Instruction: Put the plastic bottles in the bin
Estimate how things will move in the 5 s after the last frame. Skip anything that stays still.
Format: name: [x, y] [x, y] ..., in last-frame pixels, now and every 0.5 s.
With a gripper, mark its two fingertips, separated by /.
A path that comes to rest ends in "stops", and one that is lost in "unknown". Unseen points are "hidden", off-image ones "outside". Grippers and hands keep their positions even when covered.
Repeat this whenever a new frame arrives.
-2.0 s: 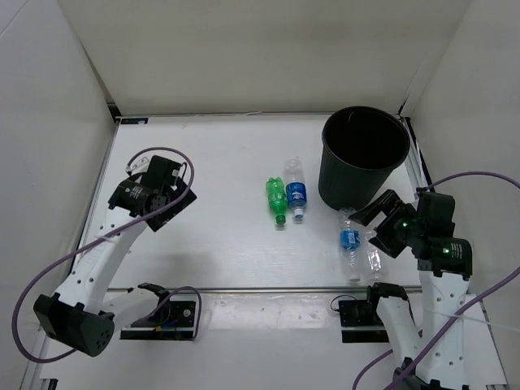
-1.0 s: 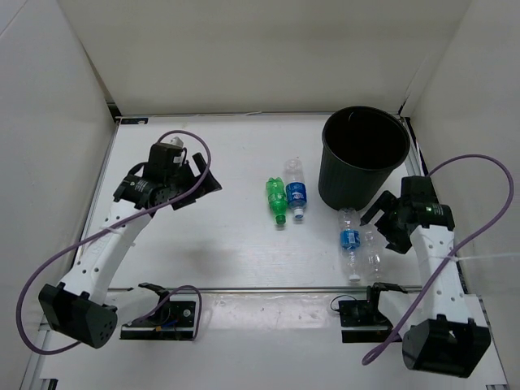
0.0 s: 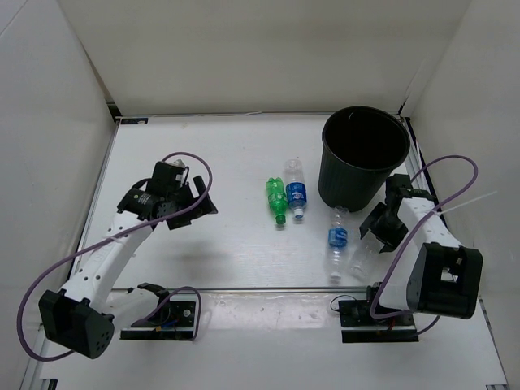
green plastic bottle: [276, 201] [272, 199] [273, 199] [274, 199] [275, 199] [275, 199] [275, 199] [274, 199] [273, 199] [271, 201] [290, 171]
clear bottle with blue label: [338, 243] [302, 233] stops
clear unlabelled bottle: [367, 252] [373, 243] [401, 185] [406, 130] [349, 161] [353, 171] [348, 168] [353, 172] [351, 170] stops
robot's left gripper: [190, 221]/[216, 210] [192, 221]/[218, 209] [194, 223]/[219, 210] [199, 226]/[225, 215] [219, 210]/[247, 207] [268, 220]/[289, 236] [268, 196]/[295, 209] [242, 173]/[268, 170] [255, 183]/[281, 179] [264, 197]/[281, 194] [275, 107]/[294, 103]
robot's right gripper: [364, 239]/[381, 251] [373, 233]/[383, 242] [407, 171]/[418, 181] [409, 116]/[419, 125] [394, 125]/[423, 145] [379, 164]/[405, 182] [364, 202]/[388, 220] [368, 206]/[394, 220] [367, 210]/[393, 222] [367, 207]/[394, 219] [370, 211]/[398, 223]

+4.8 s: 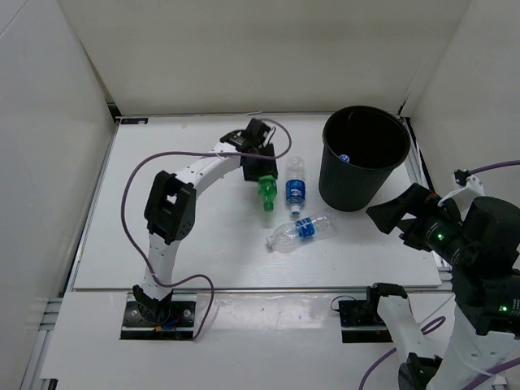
green plastic bottle: [266, 186] [320, 152] [357, 128] hidden hidden hidden hidden hidden hidden hidden hidden
clear bottle with blue label: [301, 232] [301, 232] [301, 232] [301, 232] [301, 232] [301, 232] [302, 235] [312, 249] [346, 206] [377, 133] [379, 133]
robot's left gripper: [259, 179]/[277, 176] [308, 68]/[327, 66] [342, 118]/[368, 121] [237, 93]/[273, 96] [200, 151]/[234, 154] [202, 171]/[234, 173] [201, 177]/[233, 180] [199, 185]/[231, 189] [204, 186]/[235, 189] [208, 180]/[238, 178] [222, 180]/[251, 178]
robot's right gripper: [369, 208]/[396, 220] [375, 212]/[404, 222] [378, 215]/[408, 225] [343, 236]/[351, 264] [333, 232]/[338, 261] [313, 222]/[324, 249] [302, 220]/[313, 245] [312, 242]/[318, 256] [323, 221]/[331, 236] [387, 102]/[404, 115] [370, 113]/[401, 132]

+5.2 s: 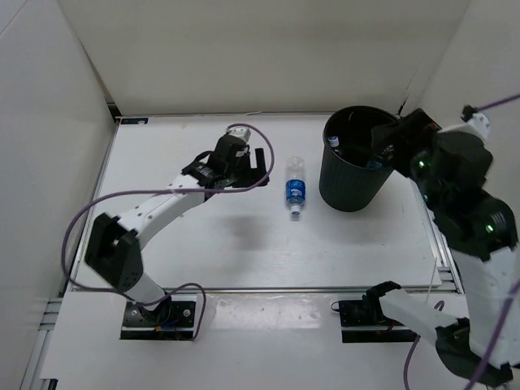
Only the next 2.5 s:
clear bottle with blue label: [296, 187] [296, 187] [294, 196] [298, 161] [338, 155] [351, 157]
robot's left gripper: [241, 179]/[267, 177] [276, 174]/[299, 174] [287, 186]/[300, 184] [287, 84]/[304, 83] [347, 110]/[374, 118] [252, 97]/[287, 99]
robot's right gripper: [375, 129]/[401, 150] [387, 159]/[408, 180] [400, 173]/[421, 194] [395, 195]/[415, 217] [422, 199]/[438, 223] [395, 188]/[421, 208]

